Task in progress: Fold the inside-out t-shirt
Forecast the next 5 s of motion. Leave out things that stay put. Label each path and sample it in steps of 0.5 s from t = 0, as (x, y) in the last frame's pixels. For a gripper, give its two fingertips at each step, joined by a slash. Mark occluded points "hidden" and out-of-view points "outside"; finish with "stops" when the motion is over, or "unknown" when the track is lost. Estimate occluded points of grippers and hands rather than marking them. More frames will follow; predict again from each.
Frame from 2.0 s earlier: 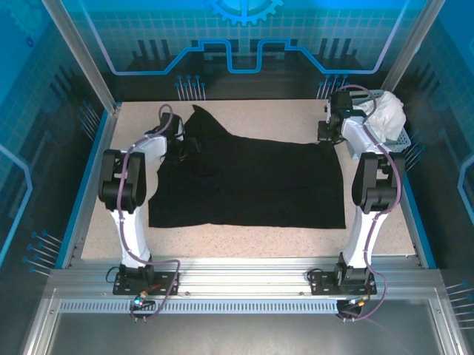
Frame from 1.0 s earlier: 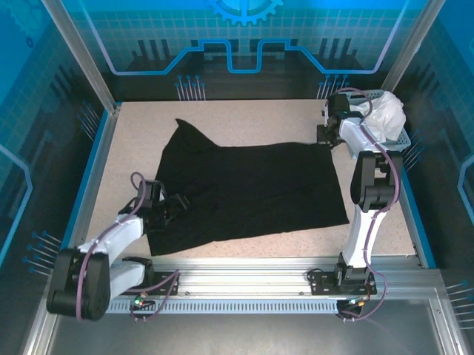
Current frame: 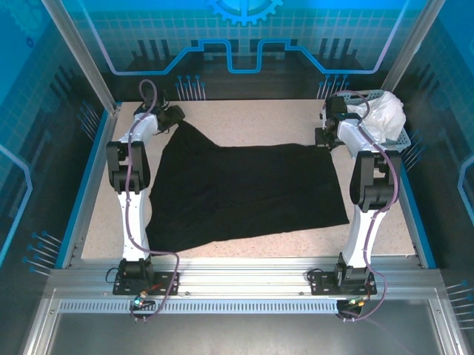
black t-shirt: (238, 190) (238, 190) (238, 190) (238, 190) (238, 195) (241, 205) stops
robot's left gripper: (169, 124)/(180, 117) (174, 123)/(181, 117) (177, 121)/(178, 121) (176, 122)/(176, 122) (163, 133)/(164, 133) (163, 162)/(163, 161) (155, 193)/(156, 192) (158, 203)/(158, 203) stops
robot's right gripper: (324, 143)/(325, 143) (322, 143)/(323, 143) (322, 143)/(323, 143) (326, 139)/(327, 139) (338, 151)/(338, 151) (344, 161)/(345, 162) (341, 172)/(341, 172) (287, 167)/(306, 164) (196, 220)/(209, 199) (183, 215)/(198, 193) (195, 206)/(203, 194)

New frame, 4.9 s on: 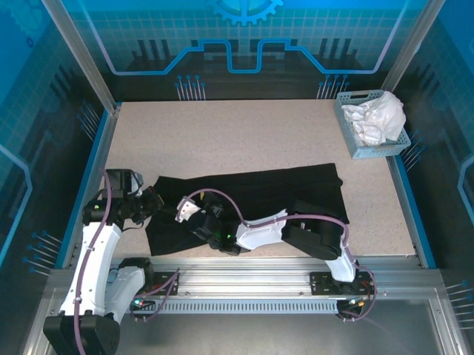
black t-shirt: (243, 208) (243, 208) (243, 208) (243, 208) (243, 208) (243, 208) (244, 207) (247, 207) (232, 198) (212, 188) (197, 181)
robot's left gripper: (160, 203)/(160, 203) (160, 204)/(160, 203) (152, 208)/(161, 201) (155, 201)/(171, 188) (148, 206)/(168, 190) (151, 212)/(172, 198) (155, 211)/(170, 201) (177, 209)/(186, 204) (181, 206)/(182, 205) (154, 173)/(155, 173) (146, 154)/(147, 154)
robot's right gripper: (192, 208)/(203, 193) (204, 208)/(204, 206) (211, 231)/(214, 221) (214, 219)/(218, 209) (214, 227)/(218, 222) (215, 221)/(221, 214) (215, 221)/(222, 213) (215, 220)/(222, 213) (217, 218)/(226, 209) (239, 195)/(258, 184) (260, 187)/(283, 179)

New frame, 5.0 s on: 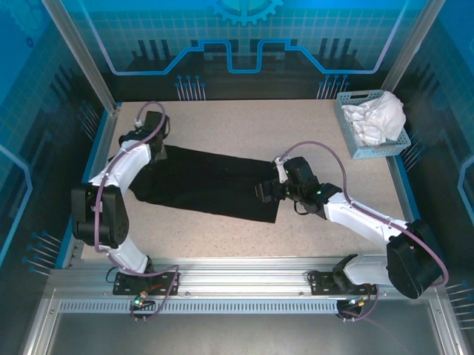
black t-shirt: (197, 181) (222, 186) (253, 189) (235, 187) (205, 185) (191, 184) (195, 184) (212, 185) (216, 185) stops
robot's left gripper: (145, 154)/(146, 154) (203, 171)/(204, 171) (235, 175)/(236, 175) (199, 165)/(201, 165) (129, 158)/(130, 158) (128, 158)/(129, 158) (145, 157)/(146, 157) (198, 160)/(199, 160) (265, 165)/(280, 159) (196, 184)/(213, 177) (205, 183)/(217, 180)
robot's right gripper: (260, 187)/(283, 179) (270, 183)/(294, 177) (282, 183)/(306, 181) (275, 190)/(293, 190) (266, 189)/(284, 188) (248, 178)/(263, 177) (242, 180)/(255, 179) (244, 177)/(259, 177) (285, 172)/(302, 176) (238, 172)/(255, 169) (230, 172)/(239, 169)

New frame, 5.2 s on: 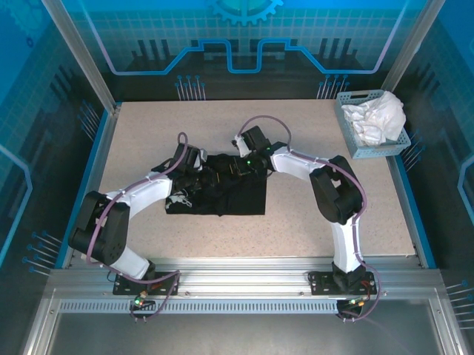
black t-shirt: (217, 185) (220, 184) (222, 184) (222, 184) (222, 184) (222, 184) (222, 184) (222, 184) (222, 184) (222, 184) (236, 192)
robot's left gripper: (212, 181)/(216, 180) (230, 179)/(231, 179) (249, 199)/(257, 202) (221, 173)/(235, 175) (193, 182)/(208, 176) (191, 186)/(206, 180) (193, 187)/(208, 181) (202, 190)/(217, 187) (187, 177)/(203, 170) (190, 177)/(204, 169) (230, 215)/(245, 213)
robot's right gripper: (233, 169)/(235, 168) (236, 164)/(236, 164) (252, 164)/(258, 168) (263, 174)/(275, 176) (232, 163)/(245, 158) (253, 156)/(257, 155) (267, 157)/(276, 157) (257, 188)/(267, 187) (272, 187)/(281, 187) (252, 204)/(261, 205) (251, 157)/(260, 158)

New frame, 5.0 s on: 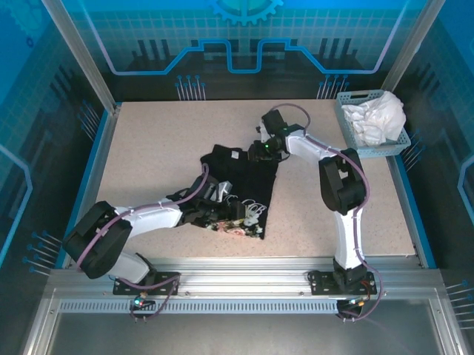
black t-shirt: (236, 192) (236, 192) (236, 192) (235, 190) (233, 184) (233, 185) (233, 185) (233, 185) (233, 186) (235, 185) (238, 156)
robot's left gripper: (230, 216)/(245, 214) (196, 158)/(208, 151) (202, 165)/(209, 160) (209, 157)/(209, 156) (213, 143)/(215, 142) (204, 147)/(215, 142) (209, 143)/(221, 138) (215, 148)/(226, 144) (219, 151)/(223, 149) (221, 152)/(222, 152) (213, 125)/(214, 124)
robot's right gripper: (251, 158)/(260, 158) (258, 168)/(267, 168) (255, 173)/(265, 173) (255, 176)/(265, 175) (256, 178)/(265, 178) (268, 164)/(282, 165) (268, 157)/(283, 161) (265, 159)/(277, 161) (265, 159)/(271, 160) (264, 158)/(266, 159) (268, 126)/(269, 126)

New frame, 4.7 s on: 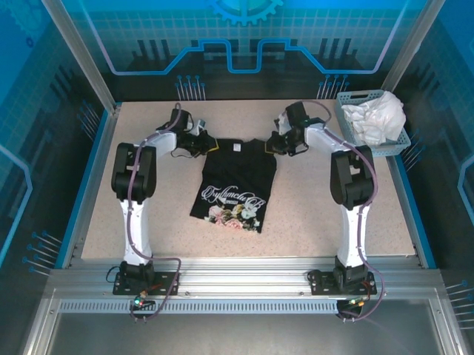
black t-shirt: (236, 184) (240, 138) (242, 138) (244, 158) (246, 178) (247, 182) (248, 183) (249, 184) (253, 184) (213, 168) (172, 151)
robot's left gripper: (217, 148)/(217, 148) (209, 107)/(209, 107) (200, 105)/(201, 105) (210, 108)/(212, 107) (214, 165)/(215, 165) (216, 170)/(217, 169) (219, 165)/(223, 164) (208, 170)/(225, 165) (225, 184)/(234, 181) (207, 173)/(209, 173) (129, 137)/(130, 137)
robot's right gripper: (267, 151)/(268, 151) (273, 110)/(275, 109) (288, 109)/(290, 108) (279, 100)/(281, 99) (271, 153)/(273, 153) (274, 165)/(275, 165) (274, 169)/(278, 169) (279, 165)/(295, 164) (278, 174)/(293, 174) (278, 168)/(294, 168) (274, 170)/(289, 170)

